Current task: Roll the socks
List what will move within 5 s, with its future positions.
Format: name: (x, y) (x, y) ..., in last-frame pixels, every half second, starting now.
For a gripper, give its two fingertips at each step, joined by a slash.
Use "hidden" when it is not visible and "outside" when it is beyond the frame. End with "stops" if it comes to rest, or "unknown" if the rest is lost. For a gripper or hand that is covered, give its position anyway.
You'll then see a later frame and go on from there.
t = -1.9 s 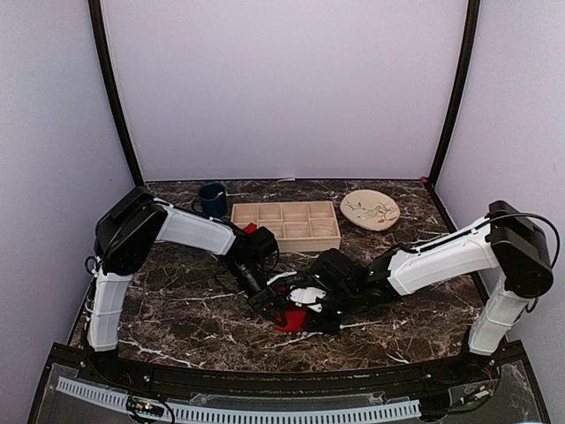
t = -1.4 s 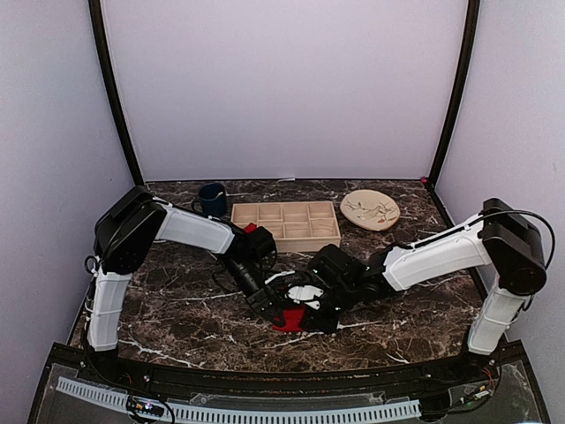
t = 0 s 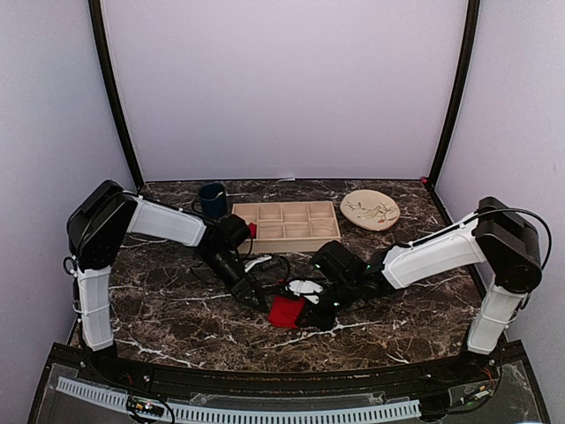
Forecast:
red sock: (287, 306) (285, 306) (282, 308) (279, 309) (278, 310) (278, 310) (279, 311) (279, 312) stops
robot's left gripper: (261, 307)/(265, 310) (253, 299)/(258, 303) (239, 286)/(245, 293) (253, 295)/(257, 307) (261, 308)/(263, 324) (267, 312)/(268, 328) (268, 317)/(269, 329) (269, 323)/(270, 330) (270, 328)/(270, 330) (271, 332)/(271, 334) (266, 329)/(266, 330)
robot's right gripper: (297, 323)/(298, 322) (298, 325)/(299, 324) (292, 325)/(292, 324) (290, 325)/(291, 325) (288, 325)/(288, 324) (286, 324)/(286, 324) (287, 327)/(288, 326) (289, 329)/(290, 328) (290, 329)/(291, 327) (287, 318)/(289, 316) (290, 310)/(293, 308)

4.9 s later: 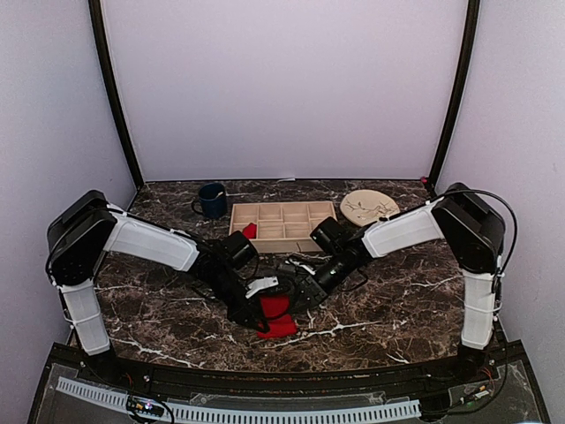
red sock: (276, 315) (275, 315) (274, 317) (273, 318) (272, 318) (271, 318) (269, 318) (266, 316) (265, 314) stops
robot's left gripper: (266, 329)/(266, 330) (266, 329)/(266, 330) (264, 332)/(265, 332) (264, 333)/(264, 333) (263, 333)/(263, 333) (263, 333)/(263, 333) (260, 332)/(262, 332) (254, 320)/(257, 323) (242, 301)/(247, 305) (238, 290)/(244, 295) (244, 299)/(248, 307)
robot's right gripper: (289, 311)/(292, 310) (301, 308)/(304, 304) (291, 323)/(294, 314) (284, 331)/(287, 318) (283, 337)/(285, 323) (282, 336)/(283, 330) (281, 337)/(281, 334) (278, 335)/(278, 332) (276, 333)/(277, 330) (274, 329)/(275, 326) (273, 329)/(274, 327)

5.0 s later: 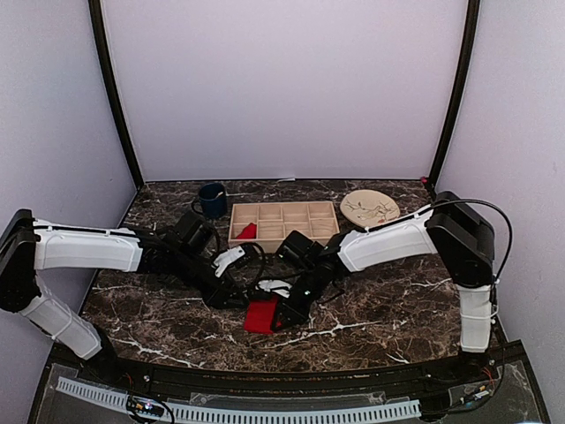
red sock: (261, 314) (262, 315) (263, 317) (264, 318) (267, 320) (274, 318) (287, 315) (291, 313) (289, 311) (285, 313) (282, 314)
robot's left gripper: (243, 297)/(247, 305) (249, 313)/(253, 324) (252, 323)/(255, 336) (253, 322)/(256, 335) (256, 326)/(258, 334) (265, 327)/(266, 329) (285, 324)/(285, 325) (280, 320)/(281, 321) (279, 320)/(279, 321) (275, 322)/(275, 322) (273, 322)/(273, 322)
robot's right gripper: (273, 329)/(274, 327) (273, 330)/(274, 329) (273, 332)/(273, 330) (274, 335)/(275, 333) (277, 336)/(277, 335) (284, 332)/(286, 332) (298, 314)/(301, 314) (305, 304)/(308, 303) (312, 298)/(316, 294) (301, 313)/(306, 303) (290, 326)/(294, 314)

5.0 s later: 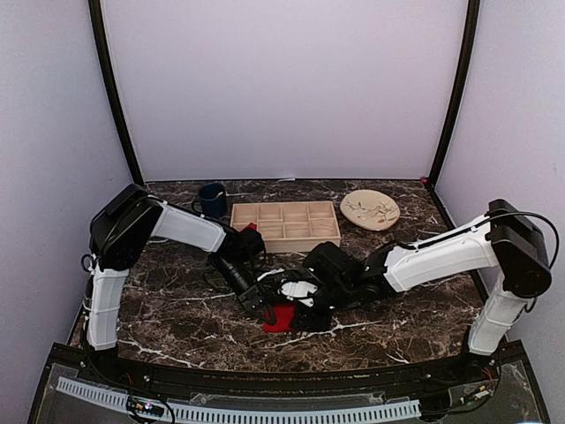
robot's left gripper: (273, 322)/(273, 322) (272, 322)/(272, 322) (270, 321)/(271, 321) (264, 310)/(268, 313) (257, 304)/(263, 309) (247, 292)/(256, 300) (245, 282)/(252, 294) (253, 310)/(257, 328) (259, 313)/(262, 332) (259, 319)/(262, 336) (261, 323)/(262, 334)
robot's right gripper: (290, 327)/(295, 314) (290, 329)/(293, 317) (287, 331)/(288, 327) (287, 329)/(287, 326) (287, 324)/(287, 322) (283, 327)/(284, 326) (280, 326)/(281, 324) (280, 328)/(281, 327) stops

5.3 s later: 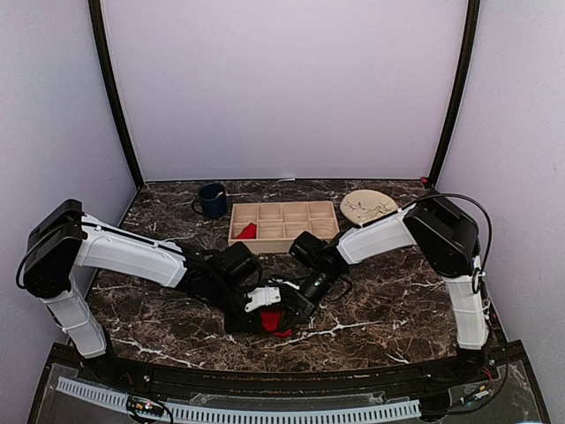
red sock: (273, 317) (275, 315) (275, 315) (277, 315) (282, 313) (286, 310) (286, 308) stops
robot's left gripper: (261, 327)/(262, 332) (262, 328)/(263, 333) (263, 328)/(264, 333) (264, 328)/(264, 332) (269, 325)/(269, 330) (273, 319)/(274, 324) (273, 310)/(274, 317) (272, 309)/(273, 317) (268, 306)/(270, 314) (269, 310)/(270, 316) (271, 315)/(272, 319)
robot's right gripper: (280, 329)/(282, 328) (280, 319)/(283, 318) (278, 310)/(281, 310) (272, 299)/(273, 299) (273, 307)/(274, 307) (277, 302)/(278, 302) (281, 299)/(282, 298) (283, 297)/(284, 297) (284, 296)/(285, 296) (284, 295)/(286, 294) (285, 295)/(289, 294)

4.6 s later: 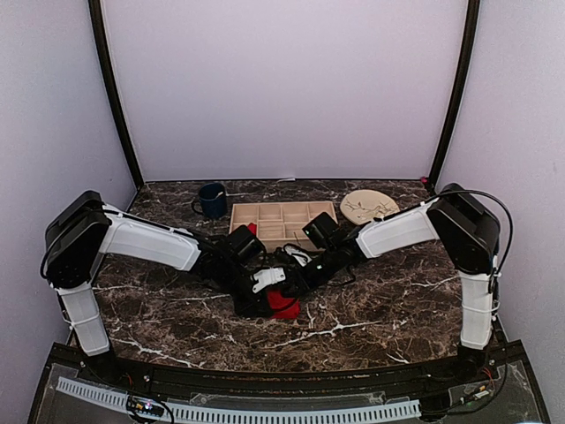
robot's left gripper: (269, 311)/(271, 316) (272, 315)/(273, 319) (275, 317)/(275, 320) (275, 317)/(276, 321) stops
robot's right gripper: (284, 295)/(286, 294) (285, 295)/(289, 294) (286, 297)/(291, 295) (286, 300)/(292, 298) (290, 303)/(294, 302) (294, 303)/(298, 303) (299, 298)/(303, 300) (307, 289)/(312, 289) (314, 303)/(320, 298) (304, 314)/(310, 303) (297, 319)/(303, 307)

